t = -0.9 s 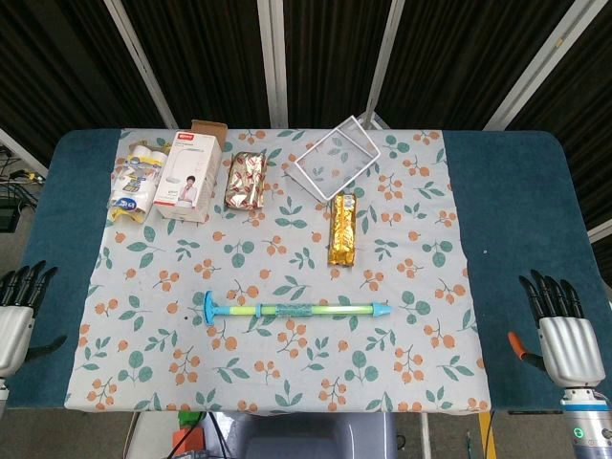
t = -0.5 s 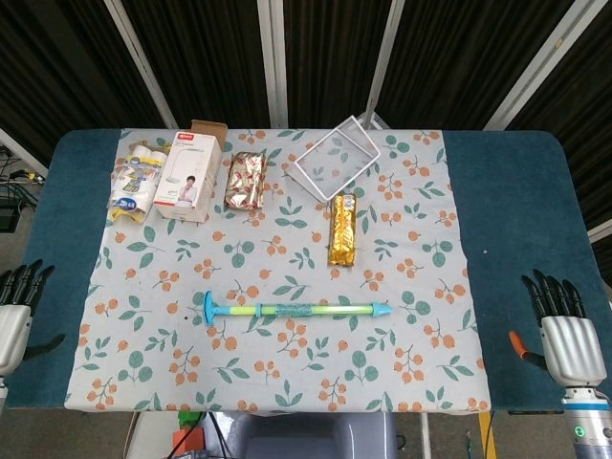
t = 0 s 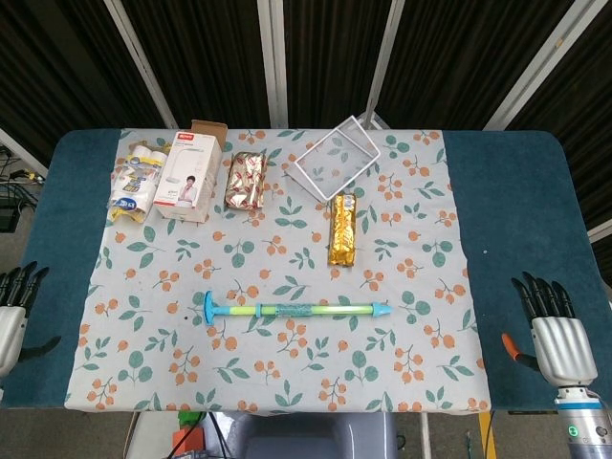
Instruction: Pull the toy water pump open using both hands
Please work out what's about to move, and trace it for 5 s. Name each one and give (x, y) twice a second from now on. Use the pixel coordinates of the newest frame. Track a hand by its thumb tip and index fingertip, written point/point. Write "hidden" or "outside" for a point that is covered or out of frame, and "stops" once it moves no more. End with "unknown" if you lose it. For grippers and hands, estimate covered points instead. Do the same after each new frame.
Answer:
blue and green toy water pump: (295, 310) (295, 310) (295, 310) (295, 310) (295, 310) (295, 310) (294, 310) (298, 311) (305, 312) (310, 313) (313, 315)
left robot hand: (59, 338)/(48, 269) (83, 325)/(81, 263) (156, 312)/(160, 273) (206, 311)/(214, 283) (229, 315)/(238, 289) (233, 316)/(240, 292) (229, 314)/(236, 292) (232, 313)/(237, 294) (238, 312)/(242, 296) (243, 313)/(247, 298) (246, 314)/(249, 300)
right robot hand: (504, 336)/(513, 279) (498, 338)/(506, 280) (500, 338)/(509, 280) (500, 337)/(510, 280) (499, 337)/(510, 280) (499, 337)/(510, 280) (497, 339)/(509, 281) (474, 341)/(480, 283) (431, 337)/(428, 285) (401, 330)/(396, 293) (393, 329)/(391, 302)

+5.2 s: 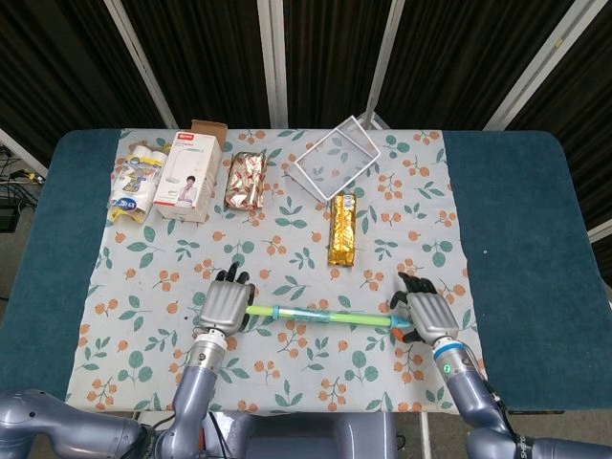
blue and green toy water pump: (315, 316) (316, 317) (316, 317) (318, 317) (320, 314) (324, 309) (322, 306) stops
left robot hand: (248, 315)/(251, 301) (249, 316)/(251, 302) (249, 316)/(252, 304) (251, 318)/(254, 306) (250, 319)/(251, 307) (234, 318)/(236, 305) (212, 316)/(215, 302) (195, 311)/(196, 297) (184, 315)/(189, 280) (174, 322)/(182, 264) (134, 334)/(132, 268)
right robot hand: (393, 330)/(392, 305) (391, 331)/(391, 310) (390, 331)/(389, 312) (392, 329)/(392, 313) (401, 321)/(402, 304) (421, 313)/(423, 295) (439, 312)/(441, 294) (446, 310)/(449, 292) (449, 311)/(452, 286) (450, 313)/(453, 274) (463, 323)/(469, 272)

